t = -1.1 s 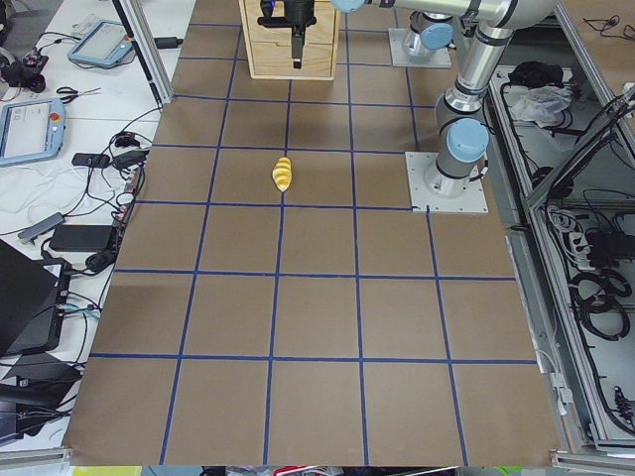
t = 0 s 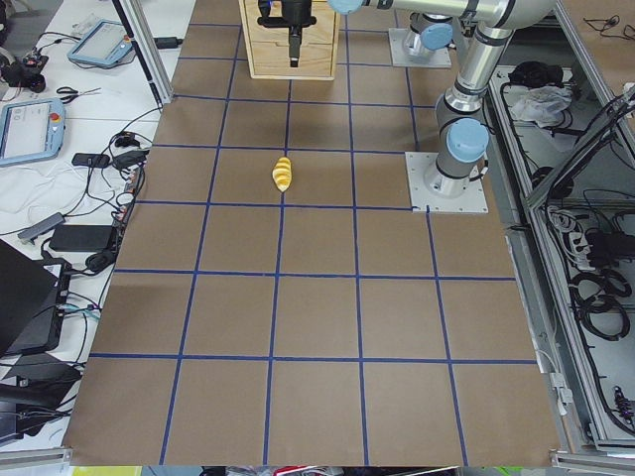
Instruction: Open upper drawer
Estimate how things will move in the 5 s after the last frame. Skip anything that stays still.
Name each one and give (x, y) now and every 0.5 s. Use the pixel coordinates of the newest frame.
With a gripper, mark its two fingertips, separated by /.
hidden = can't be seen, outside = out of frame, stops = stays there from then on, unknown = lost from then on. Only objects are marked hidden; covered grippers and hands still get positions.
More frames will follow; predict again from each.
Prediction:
robot's left gripper: (294, 67)/(295, 47) (295, 67)/(296, 48) (284, 68)/(283, 46) (279, 52)/(278, 27) (286, 45)/(285, 21) (288, 44)/(286, 20) (288, 46)/(287, 23) (289, 50)/(288, 27) (288, 54)/(287, 32) (287, 56)/(287, 35) (289, 64)/(289, 43)

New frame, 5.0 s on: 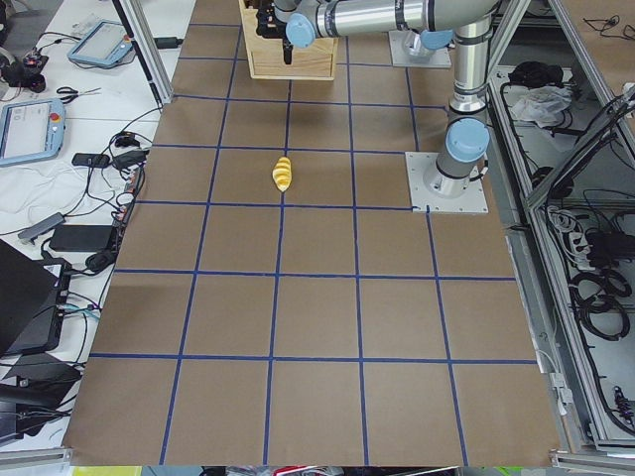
wooden drawer with black handle: (288, 29) (288, 32) (287, 34) (287, 37) (287, 39) (287, 41) (286, 44) stops
robot's left gripper: (289, 64)/(289, 43) (286, 67)/(286, 45) (285, 68)/(285, 46) (284, 74)/(284, 52) (283, 79)/(283, 57) (282, 82)/(281, 60) (283, 85)/(281, 63) (282, 88)/(279, 65) (281, 87)/(279, 64) (289, 86)/(288, 65) (300, 77)/(301, 57)

